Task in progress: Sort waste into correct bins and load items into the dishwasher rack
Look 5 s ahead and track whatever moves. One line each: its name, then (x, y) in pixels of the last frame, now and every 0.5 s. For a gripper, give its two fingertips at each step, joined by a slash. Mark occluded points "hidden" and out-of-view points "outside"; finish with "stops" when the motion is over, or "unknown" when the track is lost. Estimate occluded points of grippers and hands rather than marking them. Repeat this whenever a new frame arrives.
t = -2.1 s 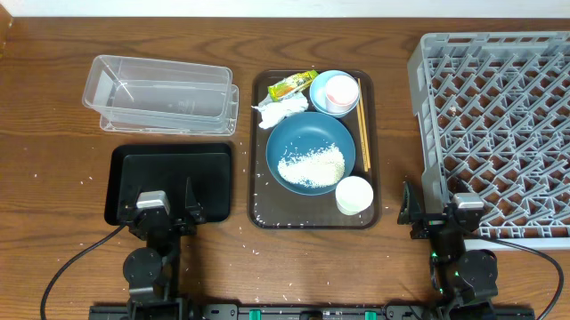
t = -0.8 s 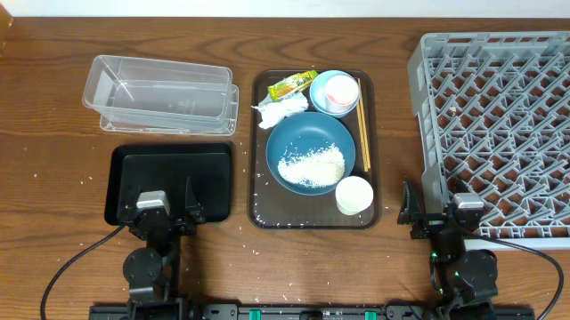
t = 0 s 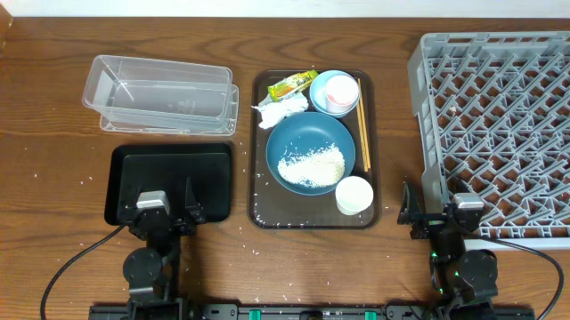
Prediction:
left gripper: (136, 180)/(189, 178) (165, 171)/(211, 178) (170, 163)/(204, 172) (174, 152)/(198, 168) (175, 139)/(192, 162) (168, 130)/(180, 151) (122, 135)/(129, 149) (116, 136)/(122, 148) stops
right gripper: (406, 182)/(460, 181) (406, 182)/(460, 181) (406, 182)/(460, 181) (406, 182)/(460, 181) (406, 182)/(460, 181) (406, 182)/(459, 181) (403, 179)/(450, 174) (381, 185)/(418, 169) (355, 192)/(382, 163) (337, 201)/(363, 167) (333, 205)/(362, 177)

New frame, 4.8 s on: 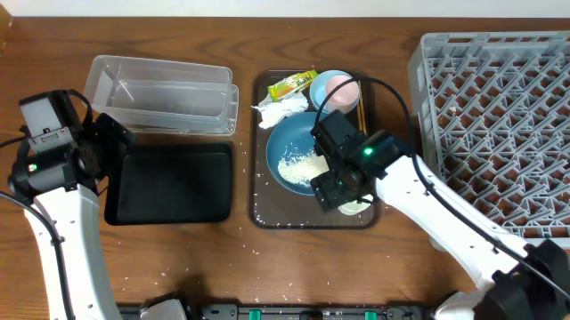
white cup: (354, 195) (354, 195) (354, 195) (374, 165) (398, 126) (520, 73) (568, 54) (559, 79) (564, 101) (563, 127) (561, 122)
right gripper: (331, 206)/(362, 176) (334, 205)/(362, 178) (337, 203)/(362, 180) (357, 171)/(383, 150) (380, 132)/(409, 111) outside outside outside outside outside outside

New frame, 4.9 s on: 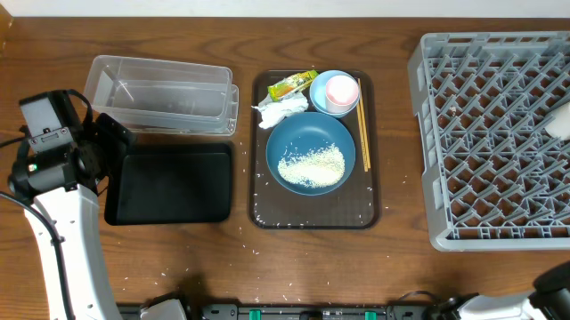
right gripper: outside (445, 59)/(459, 32) (325, 85)/(358, 75) (324, 93)/(354, 81) (322, 100)/(351, 86) outside outside outside outside outside outside

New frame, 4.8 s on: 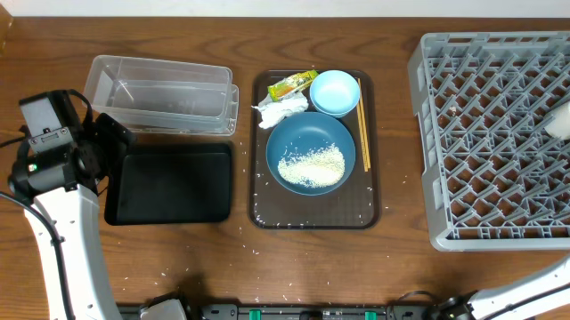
blue plate with rice: (311, 153) (311, 153) (311, 153) (311, 153) (311, 153) (311, 153) (311, 153) (311, 153) (307, 158) (301, 165) (300, 167)
right gripper: outside outside outside outside outside outside (421, 55)/(427, 43) (365, 95)/(371, 89) (334, 121)/(340, 118) (337, 120)/(344, 117) (363, 106)/(367, 99)

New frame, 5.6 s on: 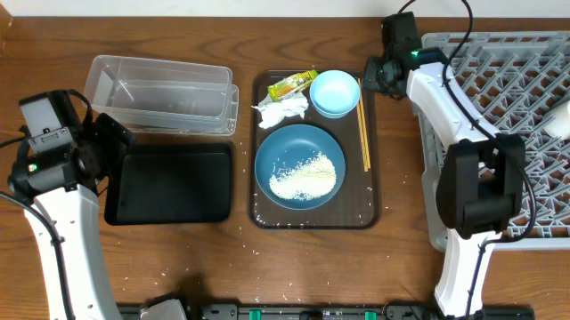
small light blue bowl: (334, 93) (327, 93) stops
wooden chopstick: (362, 125) (362, 125) (362, 125) (362, 125) (362, 125) (362, 125) (358, 125) (356, 127) (380, 101) (434, 75) (457, 73)
right gripper: (368, 87)/(371, 80) (348, 94)/(352, 89) (350, 105)/(356, 101) (354, 113)/(363, 110) (353, 117)/(364, 114) (352, 118)/(363, 116) (350, 121)/(360, 118) (351, 123)/(358, 121) (376, 99)/(382, 97) (431, 76)/(437, 75) (455, 73)/(461, 72)

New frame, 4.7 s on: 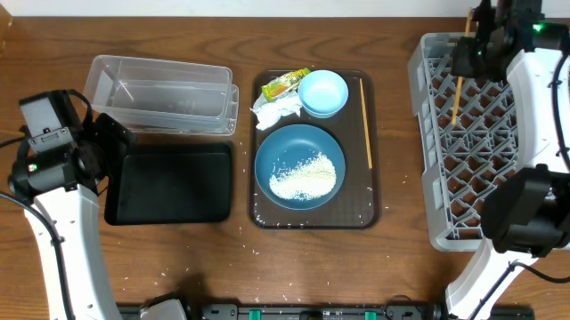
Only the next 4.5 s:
wooden chopstick: (462, 67) (454, 76) (442, 100) (442, 100) (442, 99) (445, 98) (447, 97) (451, 81) (452, 89) (440, 93)
right gripper: (459, 69)/(465, 68) (452, 75)/(459, 74) (436, 78)/(448, 73) (436, 65)/(447, 60) (435, 64)/(446, 60) (441, 63)/(451, 60) (447, 62)/(455, 60) (456, 47)/(463, 46) (456, 49)/(464, 48) (438, 53)/(448, 49)

